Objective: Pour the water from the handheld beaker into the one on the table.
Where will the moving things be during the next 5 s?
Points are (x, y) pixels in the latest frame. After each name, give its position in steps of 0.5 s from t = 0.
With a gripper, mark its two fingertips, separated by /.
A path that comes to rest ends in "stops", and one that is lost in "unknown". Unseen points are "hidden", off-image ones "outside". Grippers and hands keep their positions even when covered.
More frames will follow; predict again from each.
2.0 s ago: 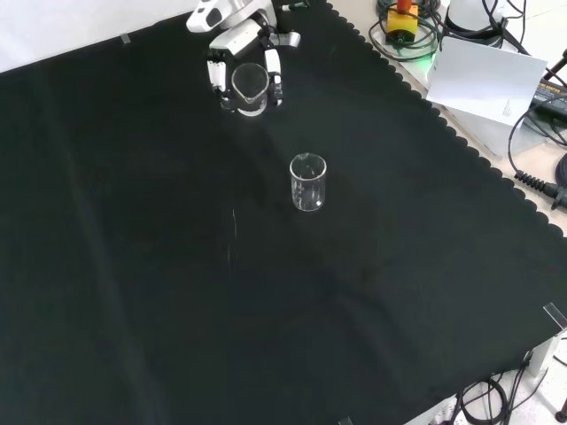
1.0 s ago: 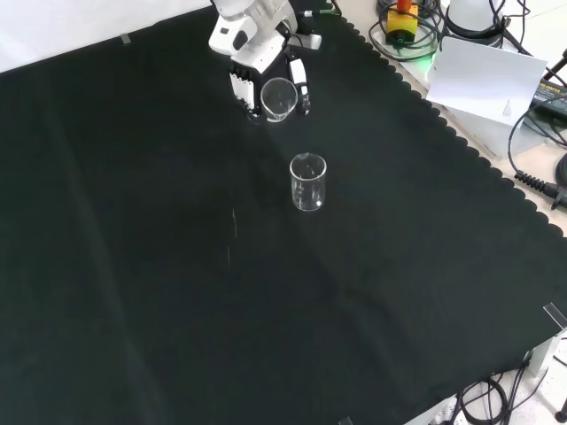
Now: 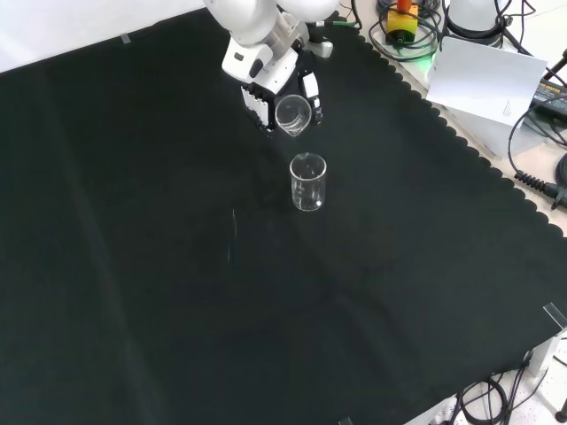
clear glass beaker: (291, 113) (295, 118) (299, 122) (303, 126) (308, 131) (301, 126) stops
robot gripper: (271, 133)/(318, 122) (275, 138)/(322, 125) (278, 141)/(325, 127) (281, 146)/(329, 131) (285, 152)/(333, 135) (279, 146)/(327, 129) stops

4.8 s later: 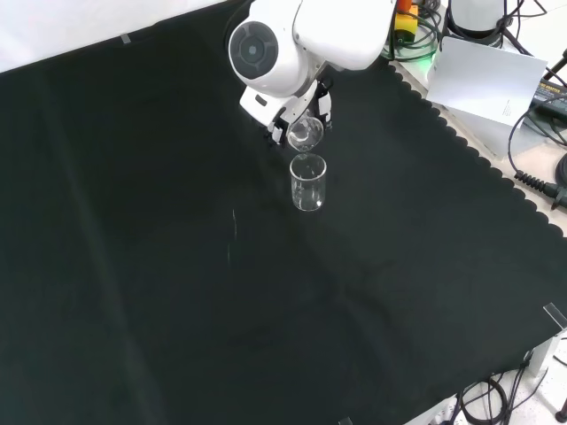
clear glass beaker: (304, 127) (303, 127) (303, 128) (306, 132) (308, 135) (307, 135) (307, 135) (311, 138) (312, 136) (308, 132) (310, 132)
robot gripper: (281, 147)/(329, 129) (280, 147)/(328, 129) (280, 148)/(327, 129) (283, 151)/(330, 132) (284, 154)/(333, 134) (283, 153)/(332, 134) (283, 154)/(332, 134) (287, 157)/(336, 137) (287, 154)/(337, 135) (283, 150)/(334, 131) (285, 149)/(335, 131)

